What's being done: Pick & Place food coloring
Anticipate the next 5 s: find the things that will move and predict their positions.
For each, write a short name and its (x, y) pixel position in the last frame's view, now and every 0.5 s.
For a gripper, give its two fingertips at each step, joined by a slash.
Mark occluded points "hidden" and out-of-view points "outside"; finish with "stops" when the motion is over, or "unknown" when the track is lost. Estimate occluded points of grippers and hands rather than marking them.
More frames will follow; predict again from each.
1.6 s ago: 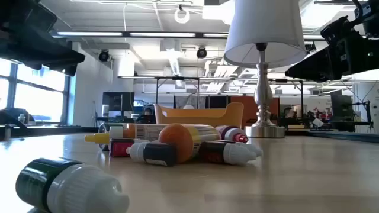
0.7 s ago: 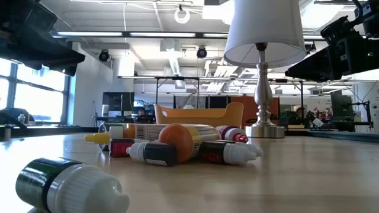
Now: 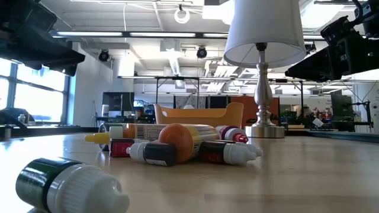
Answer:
robot's left gripper: (82, 61)/(76, 58) (82, 61)/(77, 58) (82, 61)/(76, 58) (82, 61)/(76, 59) (82, 61)/(76, 59) (82, 61)/(76, 58) (82, 59)/(77, 57) (89, 57)/(85, 58) (85, 16)/(80, 14) (96, 21)/(93, 19) (100, 22)/(98, 20)
robot's right gripper: (288, 72)/(285, 74) (288, 72)/(285, 74) (288, 72)/(285, 74) (288, 72)/(285, 74) (288, 72)/(285, 74) (288, 72)/(285, 74) (288, 72)/(285, 74) (288, 72)/(285, 74) (287, 74)/(284, 73) (286, 62)/(283, 65) (285, 56)/(283, 61)

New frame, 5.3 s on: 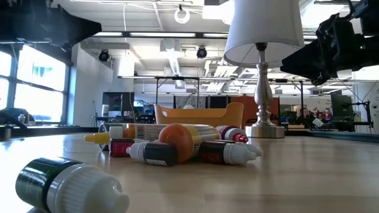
large red food coloring bottle: (230, 135) (230, 135) (230, 135) (230, 135) (228, 135) (224, 135) (221, 135) (238, 134) (249, 134) (254, 134) (258, 135)
robot's left gripper: (103, 29)/(102, 27) (109, 41)/(109, 40) (111, 47)/(110, 46) (111, 47)/(110, 46) (111, 47)/(110, 46) (111, 47)/(110, 46) (111, 50)/(110, 49) (111, 50)/(110, 49) (111, 51)/(110, 49) (111, 50)/(110, 48) (111, 53)/(110, 51)
robot's right gripper: (281, 64)/(279, 69) (249, 62)/(251, 68) (243, 66)/(250, 79) (246, 108)/(258, 120) (233, 123)/(246, 132) (227, 126)/(240, 134) (221, 138)/(233, 146) (254, 144)/(264, 151) (284, 150)/(290, 154) (283, 152)/(287, 156) (286, 157)/(288, 158)

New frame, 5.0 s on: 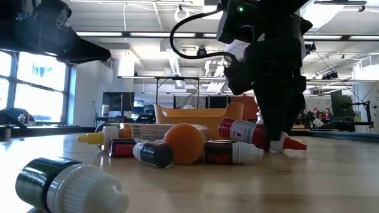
large red food coloring bottle: (258, 135) (253, 136) (253, 137) (257, 118) (271, 93) (271, 80) (246, 63) (228, 52) (226, 54) (222, 60) (218, 65)
robot's left gripper: (111, 53)/(110, 51) (110, 55)/(109, 53) (110, 55)/(109, 53) (110, 55)/(109, 53) (110, 55)/(109, 52) (114, 36)/(110, 31) (150, 37)/(148, 36) (203, 34)/(200, 37) (210, 39)/(208, 45) (204, 49)/(203, 54) (205, 67)/(204, 72)
robot's right gripper: (284, 156)/(286, 157) (283, 158)/(283, 158) (278, 157)/(279, 157) (284, 123)/(284, 124) (301, 86)/(298, 84) (305, 84)/(299, 83) (266, 59)/(263, 62) (254, 56)/(253, 61) (244, 53)/(243, 59) (236, 51)/(235, 57) (228, 50)/(227, 56)

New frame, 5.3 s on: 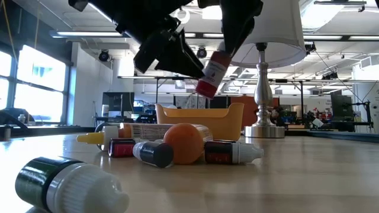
large red food coloring bottle: (216, 69) (224, 77) (231, 93) (234, 107) (233, 112) hidden hidden hidden hidden (208, 104) (205, 69)
robot's left gripper: (201, 68)/(201, 74) (172, 28)/(173, 31) outside (147, 6)/(148, 5) (146, 6)/(147, 6) (146, 7)/(147, 6) (146, 7)/(147, 6) (144, 10)/(145, 10) (142, 12)/(143, 12) stops
robot's right gripper: (230, 54)/(229, 58) (235, 65)/(235, 67) (239, 80)/(241, 81) (240, 96)/(243, 97) (236, 98)/(239, 99) (235, 98)/(239, 99) (195, 95)/(195, 97) (195, 125)/(195, 123) (197, 139)/(197, 136) (196, 117)/(195, 115) (189, 60)/(190, 60)

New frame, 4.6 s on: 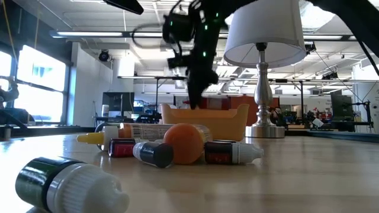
large red food coloring bottle: (208, 104) (204, 61) (221, 90) (229, 109) (228, 114) (228, 115) (229, 115) (229, 115) (229, 115) hidden hidden
large orange food coloring bottle: (188, 143) (188, 143) (188, 143) (188, 143) (188, 143) (188, 143) (188, 143) (188, 143) (186, 143) (175, 143) (165, 143)
small dark blue dropper bottle: (153, 154) (153, 154) (153, 154) (153, 154) (153, 154) (153, 154) (153, 154) (153, 154) (147, 153) (119, 151) (91, 148)
orange plastic bin: (205, 122) (205, 122) (205, 122) (210, 123) stops
robot's right gripper: (193, 107)/(192, 105) (184, 55)/(186, 56) (209, 76)/(213, 78) (216, 96)/(220, 97) (217, 98)/(222, 99) (218, 99)/(223, 99) (216, 61)/(220, 62) (210, 56)/(204, 60) (199, 105)/(185, 107) (207, 137)/(191, 138) (200, 142)/(185, 142)

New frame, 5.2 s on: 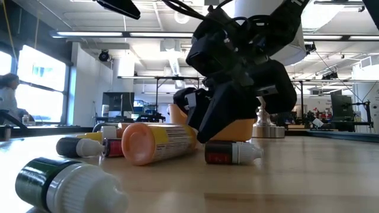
large orange food coloring bottle: (161, 143) (160, 143) (160, 143) (162, 143) (161, 143) (158, 119) (217, 76) (233, 95) (240, 106) (240, 114) (240, 115)
robot's right gripper: (198, 140)/(182, 140) (194, 133)/(177, 133) (197, 133)/(180, 133) (202, 138)/(183, 137) (203, 140)/(185, 139) (196, 117)/(184, 117) (233, 71)/(227, 68) (246, 84)/(238, 80) (247, 97)/(238, 95) (247, 104)/(238, 103) (245, 104)/(236, 103)

